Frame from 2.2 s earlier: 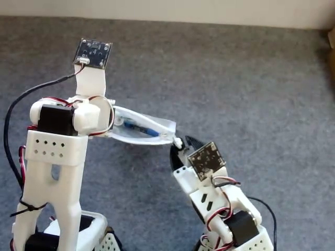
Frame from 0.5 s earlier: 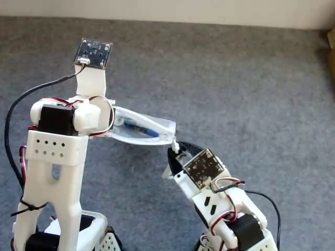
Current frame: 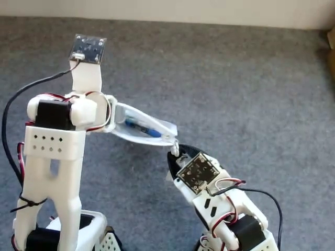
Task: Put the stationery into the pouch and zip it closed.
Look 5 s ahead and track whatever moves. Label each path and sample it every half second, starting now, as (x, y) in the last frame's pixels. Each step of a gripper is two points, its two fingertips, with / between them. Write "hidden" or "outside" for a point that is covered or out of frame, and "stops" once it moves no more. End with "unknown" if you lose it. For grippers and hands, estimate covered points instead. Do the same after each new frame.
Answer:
translucent zipper pouch: (137, 124) (163, 101) (200, 117) (212, 132) (212, 132) (211, 132) (212, 132) (213, 132) (214, 132) (215, 132) (213, 128)
blue pen: (141, 128) (165, 118) hidden hidden hidden hidden hidden hidden hidden hidden hidden
left gripper: (104, 114)/(126, 118) (143, 82)/(171, 86) (186, 102)/(207, 117) (189, 110)/(206, 127) (163, 106)/(182, 121) (138, 102)/(158, 115) (133, 122)/(151, 137) (150, 125)/(165, 142) (168, 128)/(180, 147) (185, 132)/(194, 152) (187, 132)/(192, 148)
right gripper: (169, 151)/(177, 144) (169, 152)/(177, 145) (168, 154)/(176, 148) (169, 156)/(177, 150) (172, 156)/(179, 150) (174, 157)/(181, 151) (182, 159)/(188, 153) (187, 159)/(195, 153) (193, 159)/(201, 153) (198, 159)/(207, 153) (198, 157)/(207, 151)

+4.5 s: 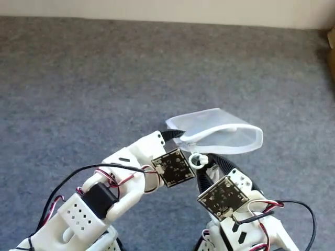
translucent zipper pouch: (215, 132) (213, 128) (211, 125) (210, 121) (208, 118) (206, 114) (206, 113) (203, 115) (200, 115) stops
left gripper: (185, 132)/(194, 152) (187, 132)/(192, 148) (188, 131)/(191, 143) (189, 130)/(191, 139) (190, 128)/(192, 135) (192, 126)/(193, 131) (192, 126)/(193, 130) (184, 125)/(192, 137) (177, 124)/(191, 137) (176, 124)/(191, 137) (178, 125)/(189, 135)
right gripper: (198, 159)/(207, 153) (198, 157)/(207, 151) (198, 155)/(207, 149) (203, 147)/(212, 142) (216, 132)/(224, 127) (228, 117)/(236, 113) (230, 116)/(239, 111) (219, 123)/(228, 119) (212, 127)/(221, 124) (201, 141)/(210, 136) (193, 150)/(202, 144)

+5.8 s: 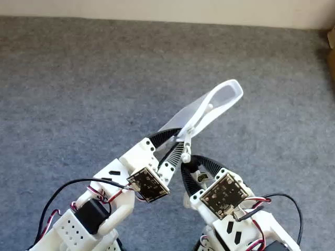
translucent zipper pouch: (199, 115) (196, 113) (192, 111) (189, 109) (189, 109) (189, 109) (189, 109) (190, 110) (190, 111) (191, 111) (186, 114)
left gripper: (183, 128)/(185, 131) (178, 126)/(181, 129) (174, 124)/(177, 127) (171, 123)/(174, 127) (171, 123)/(174, 127) (171, 123)/(174, 127) (171, 123)/(174, 127) (172, 123)/(175, 127) (173, 124)/(176, 127) (174, 124)/(176, 128) (170, 128)/(173, 132)
right gripper: (183, 162)/(191, 155) (185, 141)/(193, 136) (197, 120)/(203, 118) (215, 113)/(224, 111) (204, 130)/(225, 121) (181, 140)/(203, 127) (173, 135)/(190, 123) (186, 127)/(200, 119) (199, 119)/(210, 115) (206, 113)/(216, 110) (206, 111)/(216, 109)

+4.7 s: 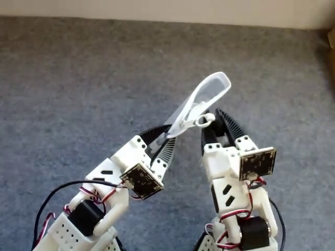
translucent zipper pouch: (191, 111) (183, 117) (181, 120) (181, 121) (180, 123) (180, 123) (182, 136) (182, 135) (180, 136) (178, 138) (176, 136)
left gripper: (174, 124)/(176, 128) (167, 131)/(171, 135) (163, 136)/(166, 140) (162, 139)/(165, 142) (161, 139)/(164, 143) (161, 140)/(164, 143) (165, 148)/(176, 165) (171, 143)/(183, 158) (176, 147)/(180, 156) (171, 149)/(174, 154) (166, 147)/(169, 153)
right gripper: (207, 111)/(217, 109) (206, 111)/(215, 109) (204, 111)/(213, 109) (208, 108)/(217, 106) (221, 94)/(227, 93) (224, 98)/(230, 97) (206, 119)/(211, 118) (203, 120)/(208, 119) (206, 122)/(211, 121) (221, 117)/(226, 116) (242, 106)/(246, 107)

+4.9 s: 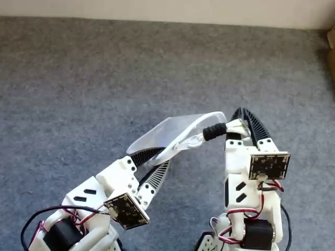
translucent zipper pouch: (176, 136) (175, 135) (172, 134) (168, 138) stops
left gripper: (166, 147)/(170, 153) (163, 145)/(167, 150) (156, 144)/(160, 148) (149, 148)/(154, 153) (147, 149)/(151, 153) stops
right gripper: (240, 108)/(244, 108) (250, 101)/(254, 102) (254, 100)/(258, 101) (255, 99)/(259, 100) (225, 125)/(255, 120) (192, 150)/(225, 134) (169, 163)/(193, 141) (155, 179)/(176, 150) (146, 188)/(164, 158) (151, 181)/(163, 158) (168, 168)/(177, 155)

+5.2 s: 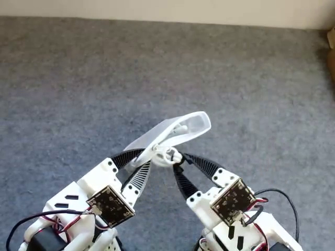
translucent zipper pouch: (167, 137) (167, 137) (167, 137) (167, 137) (167, 137) (168, 136) (173, 133) (182, 129) (190, 125) (181, 124) (165, 125)
left gripper: (147, 149)/(151, 153) (147, 149)/(151, 153) (147, 149)/(151, 153) (147, 149)/(151, 153) (147, 148)/(151, 153) (147, 148)/(152, 152) (146, 147)/(150, 151) (145, 147)/(147, 150) (143, 147)/(145, 148) (148, 150)/(159, 160) (157, 154)/(180, 177)
right gripper: (174, 163)/(182, 153) (203, 141)/(207, 140) (181, 165)/(200, 148) (153, 188)/(169, 162) (150, 176)/(164, 153) (166, 162)/(176, 147) (186, 147)/(196, 137) (210, 132)/(220, 126) (235, 116)/(245, 114) (218, 120)/(227, 117) (182, 133)/(192, 128)

